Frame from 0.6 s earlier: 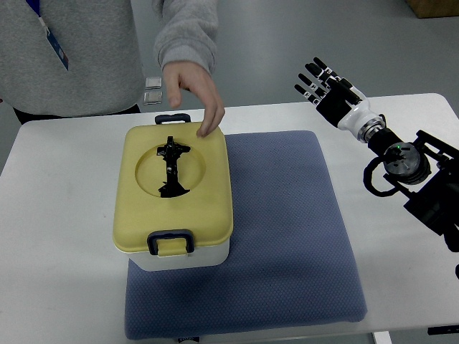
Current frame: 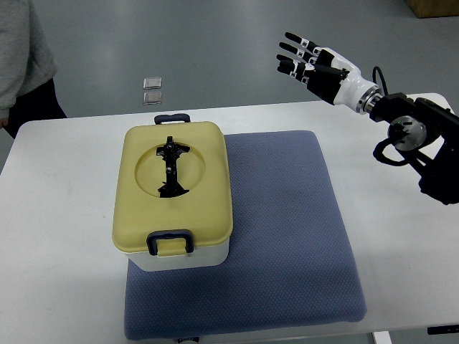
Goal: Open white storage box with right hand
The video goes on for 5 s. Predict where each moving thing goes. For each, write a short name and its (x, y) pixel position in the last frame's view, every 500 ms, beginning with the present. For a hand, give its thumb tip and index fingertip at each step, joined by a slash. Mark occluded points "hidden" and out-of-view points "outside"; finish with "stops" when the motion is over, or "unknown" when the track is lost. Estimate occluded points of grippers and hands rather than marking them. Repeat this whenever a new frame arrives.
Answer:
yellow lid with black handle: (174, 185) (174, 185) (174, 185) (174, 185) (174, 185) (174, 186) (175, 182) (198, 142) (297, 119) (335, 189) (299, 203)
black and white robot hand: (280, 67)/(286, 34) (249, 105)/(226, 66) (218, 142)/(166, 98) (197, 176)/(134, 131) (187, 185)/(129, 143) (177, 170)/(136, 147) (174, 152)/(154, 150) (202, 107)/(181, 104) (302, 86)/(283, 84) (344, 162)/(327, 163) (278, 178)/(262, 179)

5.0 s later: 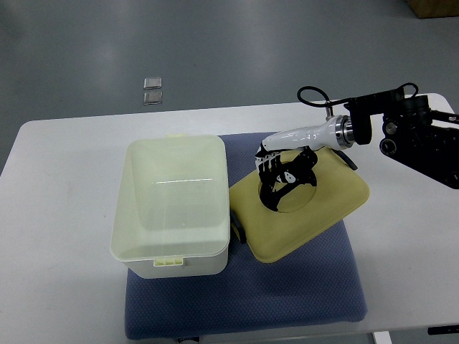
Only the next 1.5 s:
black and white robot hand: (278, 178)/(262, 179) (301, 136)/(288, 129) (324, 94)/(314, 80) (348, 52)/(340, 30)

